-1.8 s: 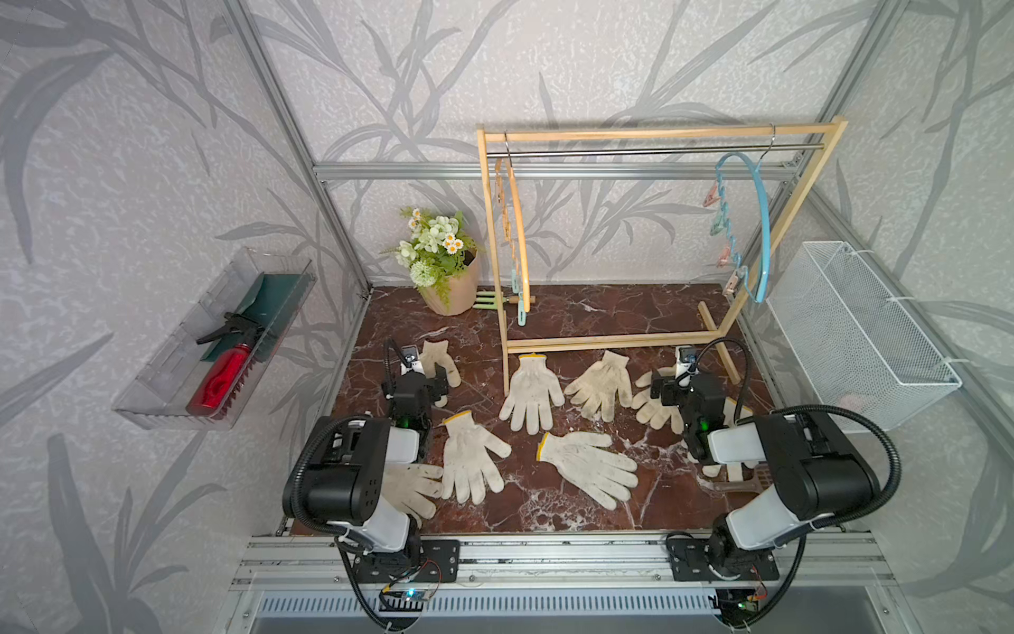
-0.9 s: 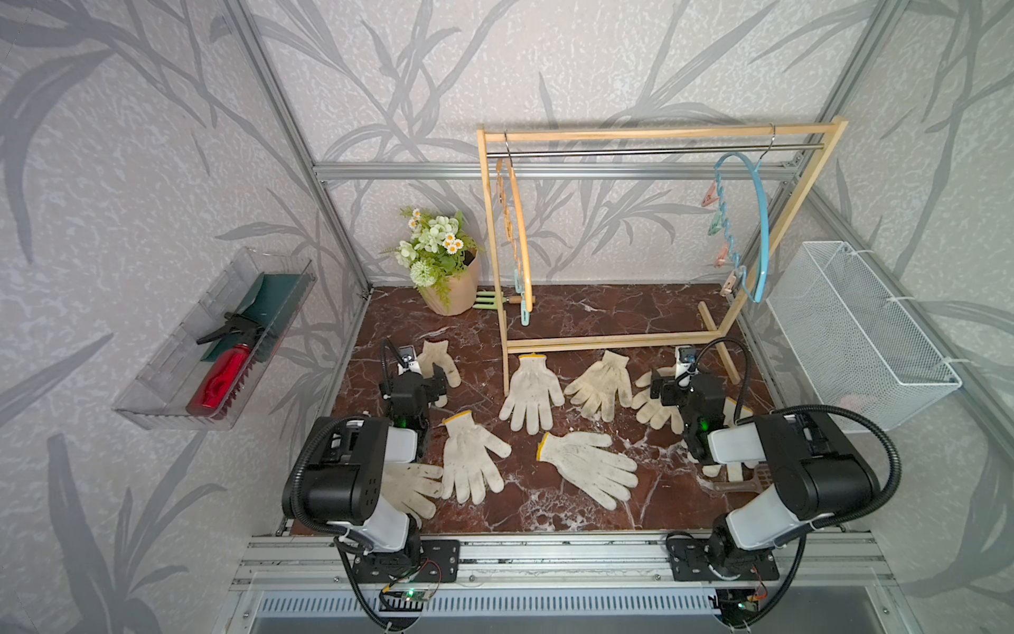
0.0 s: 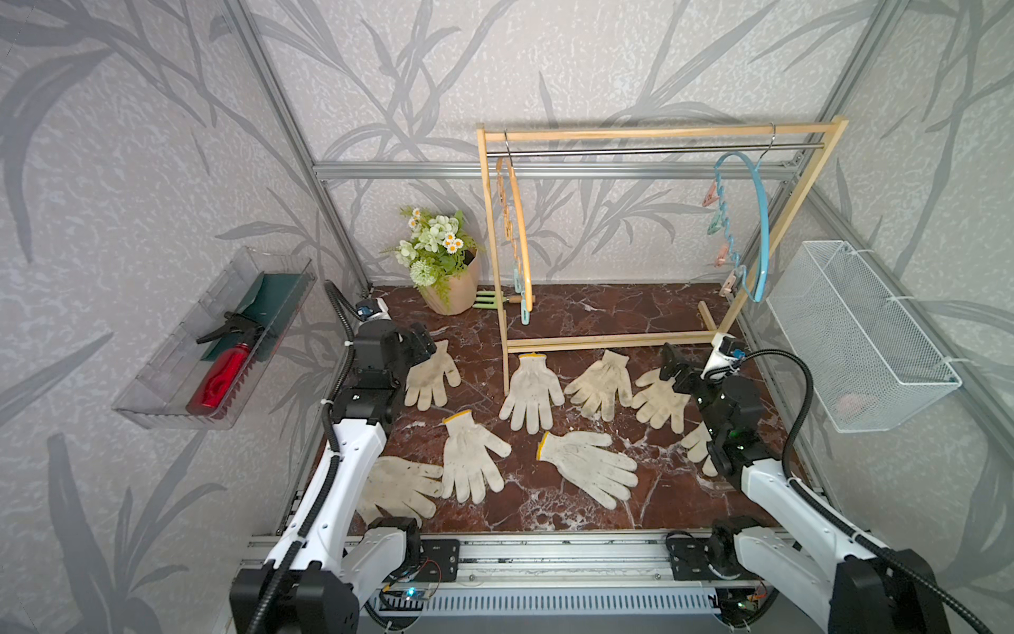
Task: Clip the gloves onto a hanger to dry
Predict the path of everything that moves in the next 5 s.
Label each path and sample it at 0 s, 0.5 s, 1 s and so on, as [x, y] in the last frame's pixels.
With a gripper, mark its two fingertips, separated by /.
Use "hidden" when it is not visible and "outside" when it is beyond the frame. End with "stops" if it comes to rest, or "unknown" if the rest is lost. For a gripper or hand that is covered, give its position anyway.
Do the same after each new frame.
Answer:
robot's left gripper: [396, 338]/[425, 325] [461, 269]/[494, 264] [502, 248]/[536, 248] [514, 247]/[520, 248] [521, 249]/[525, 250] stops
robot's right gripper: [666, 345]/[702, 351] [602, 365]/[636, 360] [576, 356]/[612, 345] [573, 346]/[609, 331] [562, 327]/[598, 308] [558, 283]/[592, 264] [551, 243]/[573, 233] [545, 221]/[561, 217] [541, 225]/[553, 223] stops

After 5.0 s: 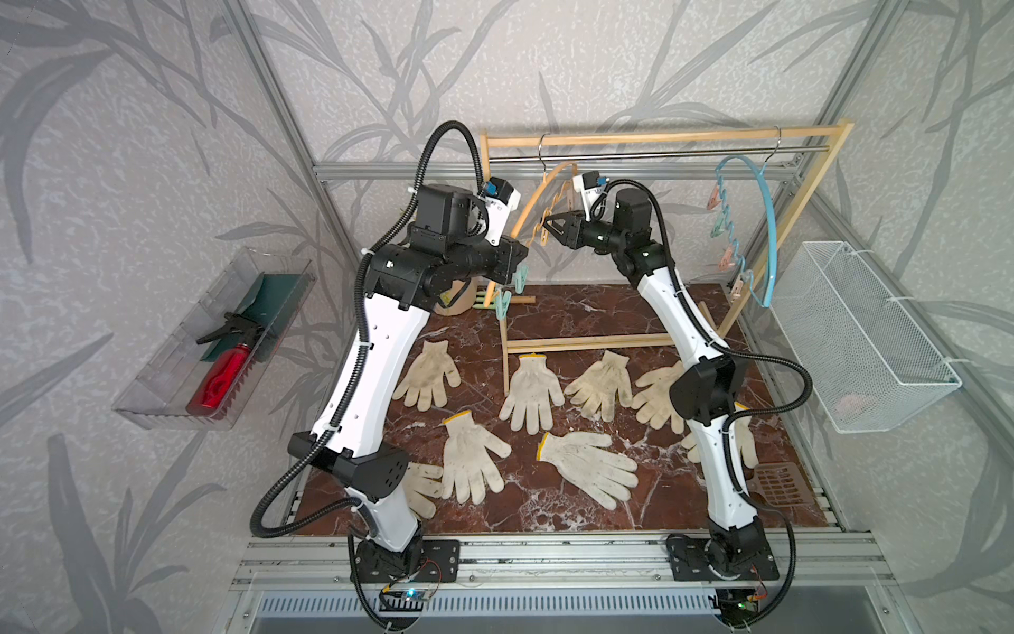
white glove with yellow cuff: [532, 393] [532, 393] [532, 393] [532, 393] [532, 393] [532, 393] [532, 393] [547, 382] [563, 353] [560, 309] [553, 285]
robot's left gripper: [527, 250]/[530, 252] [521, 250]/[533, 254] [472, 297]/[491, 301] [486, 384]/[498, 383] [524, 391]/[533, 390] [527, 382]/[539, 382] [529, 382]/[537, 383] [539, 386]/[539, 386] [562, 340]/[562, 340] [552, 305]/[553, 305] [547, 274]/[547, 274]

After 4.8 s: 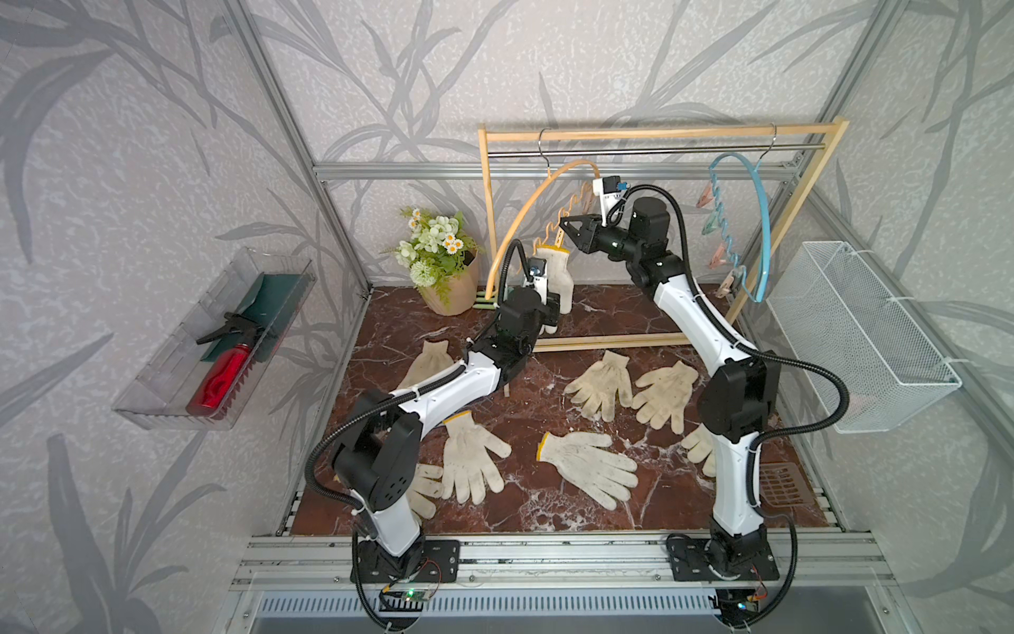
robot's left gripper: [547, 282]/[547, 282] [547, 277]/[547, 277] [549, 275]/[549, 275] [550, 267]/[550, 267] [550, 268]/[550, 268] [546, 271]/[555, 273] [545, 274]/[555, 277] [533, 280]/[546, 283] [513, 277]/[525, 280] stops
robot's right gripper: [560, 220]/[563, 220] [561, 219]/[564, 219] [561, 220]/[563, 219] [561, 220]/[563, 220] [558, 221]/[568, 220] [556, 220]/[566, 219] [553, 221]/[563, 220] [550, 223]/[560, 221] [557, 226]/[568, 224] [566, 204]/[578, 201] [563, 214]/[575, 212]

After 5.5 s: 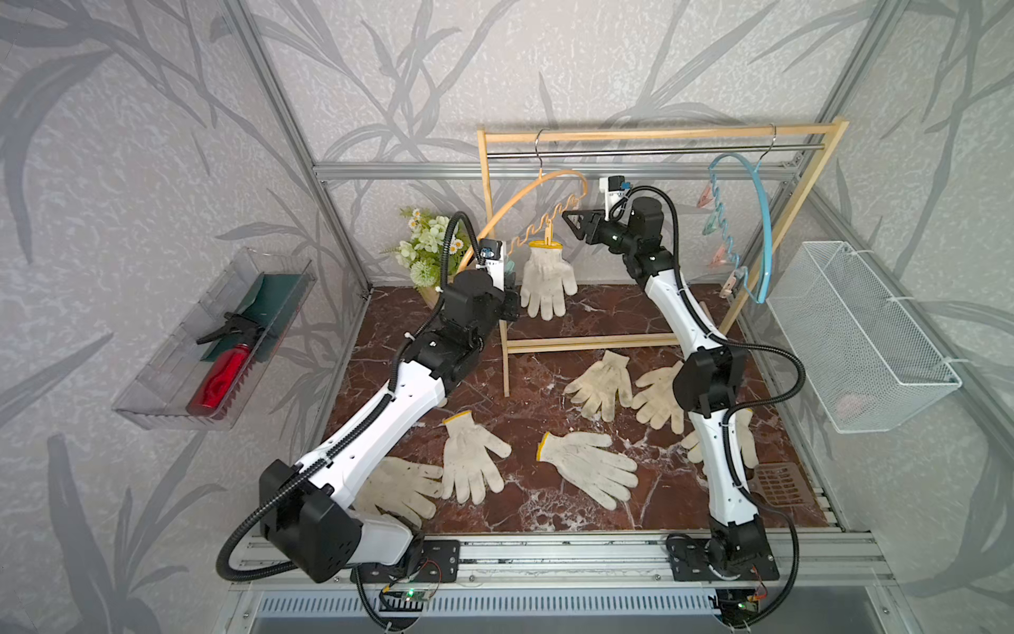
white glove with yellow cuff: [589, 466] [589, 466] [589, 466] [589, 466] [589, 466] [589, 466] [589, 466] [589, 466] [589, 466] [586, 463] [571, 448]
robot's left gripper: [503, 272]/[514, 274] [500, 270]/[511, 273] [500, 270]/[511, 272] [500, 271]/[511, 272] [500, 271]/[511, 272] [500, 270]/[511, 272] [501, 271]/[511, 273] [522, 286]/[533, 289] [554, 363]/[564, 367] [547, 424]/[557, 429] [540, 449]/[545, 453]

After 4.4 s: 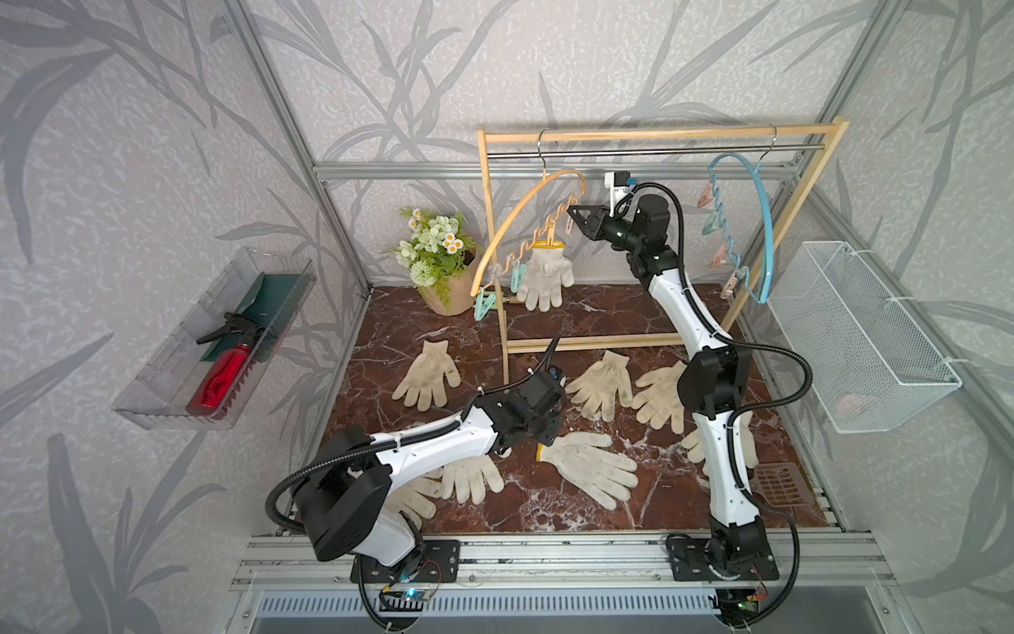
white glove with yellow cuff: [589, 466] [574, 451] [558, 436] [555, 433] [555, 434] [555, 434] [548, 437] stops
robot's left gripper: [547, 416]/[557, 421] [542, 453]/[549, 458] [518, 419]/[522, 422] [522, 394]/[534, 395] [526, 410]/[539, 408] [532, 416]/[533, 416] [531, 415]/[531, 415] [524, 398]/[535, 398] [527, 410]/[539, 406] [523, 416]/[535, 411] [525, 420]/[535, 415]

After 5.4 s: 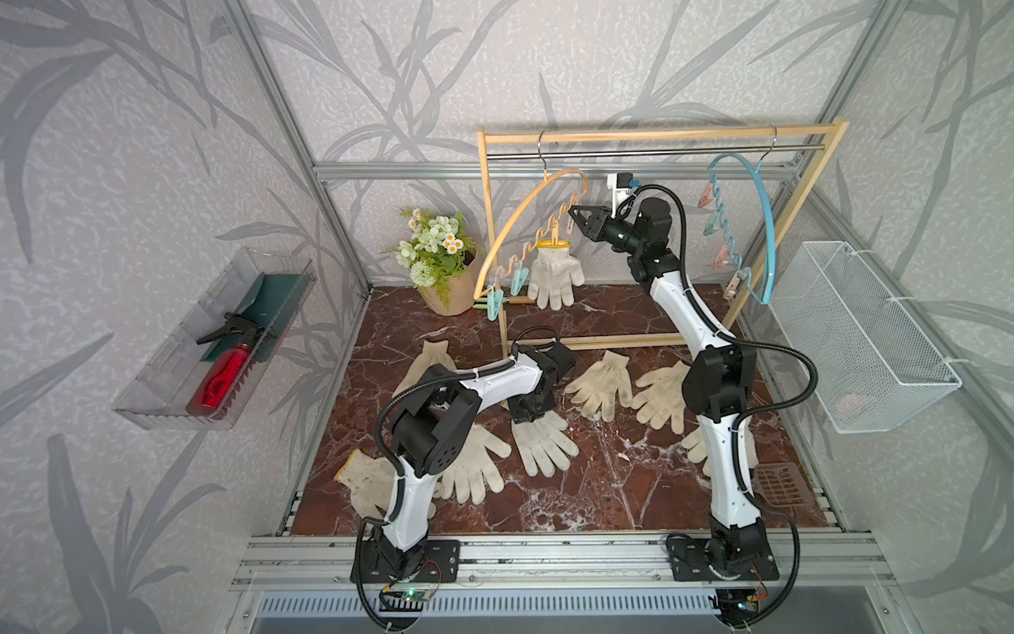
white glove with yellow cuff: [542, 436] [551, 398] [570, 341] [583, 314] [576, 290] [571, 281] [566, 279] stops
robot's left gripper: [529, 416]/[529, 416] [553, 373]/[553, 373] [571, 323]/[571, 323] [583, 296]/[583, 296] [577, 266]/[577, 266] [569, 267]/[569, 267] [564, 262]/[564, 262] stops

